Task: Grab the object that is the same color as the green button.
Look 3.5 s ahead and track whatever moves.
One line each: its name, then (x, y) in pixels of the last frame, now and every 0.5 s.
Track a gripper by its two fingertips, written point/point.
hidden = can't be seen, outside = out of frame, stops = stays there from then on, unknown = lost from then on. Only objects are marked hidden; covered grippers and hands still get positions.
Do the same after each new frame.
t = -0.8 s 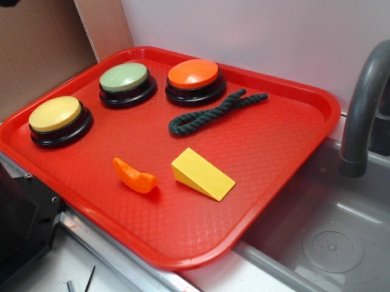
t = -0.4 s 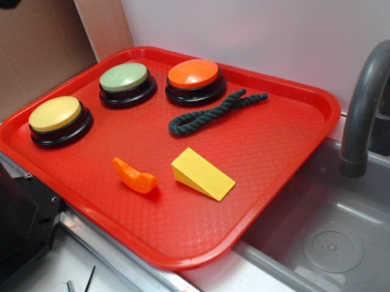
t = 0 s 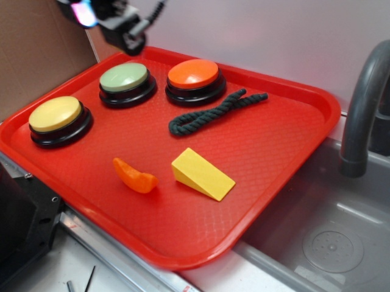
dark green rope: (213, 113) (213, 113) (213, 113) (213, 113) (213, 113) (217, 112) (221, 112) (224, 111)
robot's right gripper: (85, 26)/(122, 44) (148, 53)/(181, 73) (164, 66)/(199, 85) (212, 104)/(252, 116) (221, 103)/(258, 117) (226, 108)/(254, 119) (237, 114)/(251, 120) (228, 62)/(243, 68)

